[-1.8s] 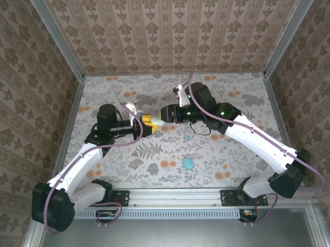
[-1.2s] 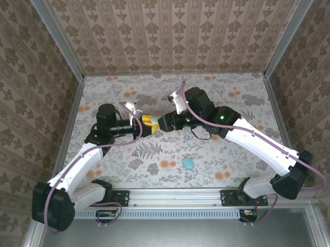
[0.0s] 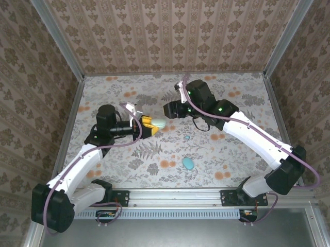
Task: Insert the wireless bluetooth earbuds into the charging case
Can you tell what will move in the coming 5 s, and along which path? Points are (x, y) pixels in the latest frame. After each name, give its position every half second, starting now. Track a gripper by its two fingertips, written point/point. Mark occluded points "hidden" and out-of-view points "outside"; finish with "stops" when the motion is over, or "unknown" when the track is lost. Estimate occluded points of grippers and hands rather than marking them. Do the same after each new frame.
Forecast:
mint green charging case: (158, 123) (158, 124) (157, 121) (158, 121) (158, 121) (158, 121) (158, 122) (156, 121) (145, 120) (133, 120) (131, 121)
robot's left gripper: (156, 123)/(157, 128) (156, 124)/(157, 128) (156, 123)/(157, 127) (156, 123)/(157, 127) (156, 125)/(157, 129) (157, 125)/(158, 129) (157, 125)/(157, 129) (154, 123)/(156, 127) (145, 119)/(147, 123) (128, 121)/(131, 125) (128, 123)/(131, 127)
robot's right gripper: (165, 109)/(176, 106) (165, 117)/(175, 114) (161, 127)/(171, 120) (158, 117)/(170, 110) (157, 118)/(169, 113) (158, 118)/(169, 114) (158, 119)/(168, 115) (158, 118)/(168, 115) (161, 111)/(172, 109) (149, 136)/(159, 136) (134, 144)/(139, 141)

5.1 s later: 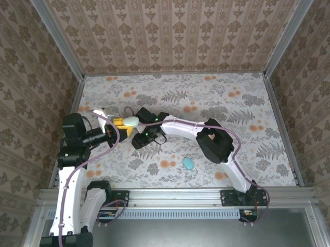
mint green charging case: (131, 121) (131, 121) (131, 121) (131, 120) (140, 121) (148, 121) (150, 120) (150, 119) (151, 120) (151, 120) (148, 120)
mint green earbud: (136, 153) hidden hidden hidden hidden hidden hidden hidden (157, 150) stops
robot's left gripper: (128, 123)/(131, 127) (128, 123)/(131, 127) (128, 122)/(131, 126) (128, 120)/(131, 124) (139, 122)/(142, 126) (148, 121)/(150, 126) stops
robot's right gripper: (135, 147)/(141, 143) (135, 154)/(140, 149) (138, 152)/(141, 149) (155, 147)/(158, 145) (161, 133)/(164, 131) (155, 129)/(158, 127) (154, 126)/(157, 125) (154, 123)/(157, 122) (152, 120)/(155, 119) (153, 121)/(156, 120) (155, 120)/(159, 119)

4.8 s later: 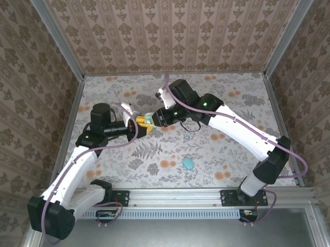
mint green charging case: (152, 120) (143, 119) (135, 119) (134, 120) (133, 122) (133, 122) (137, 122) (144, 124) (146, 124) stops
robot's left gripper: (149, 122)/(151, 126) (143, 120)/(146, 124) (133, 121)/(136, 124) (131, 123)/(134, 126) (130, 123)/(134, 126) (130, 123)/(134, 126) (132, 121)/(135, 125) (143, 125)/(145, 129) stops
robot's right gripper: (154, 121)/(157, 119) (160, 120)/(165, 119) (158, 136)/(164, 135) (154, 147)/(160, 146) (157, 149)/(161, 147) (157, 150)/(160, 149) (158, 135)/(160, 134) (150, 126)/(152, 124) (150, 130)/(151, 129) (149, 129)/(151, 128) (150, 122)/(152, 121)

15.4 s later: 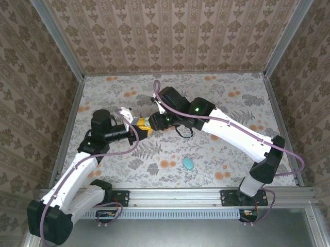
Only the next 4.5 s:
mint green charging case: (152, 122) (153, 121) (155, 120) (155, 118) (155, 117) (153, 116) (150, 114) (148, 116) (146, 123) (146, 123)
robot's left gripper: (150, 123)/(152, 128) (152, 122)/(154, 127) (153, 123)/(155, 128) (154, 123)/(155, 128) (153, 117)/(155, 123) (152, 113)/(154, 118) (141, 110)/(152, 127) (126, 116)/(141, 126) (124, 116)/(140, 126) (137, 119)/(149, 129)
robot's right gripper: (152, 123)/(159, 120) (154, 120)/(161, 118) (158, 115)/(166, 114) (166, 107)/(174, 108) (157, 113)/(165, 117) (155, 111)/(156, 113) (153, 109)/(155, 112) (145, 116)/(148, 118) (148, 119)/(155, 123) (174, 129)/(184, 129)

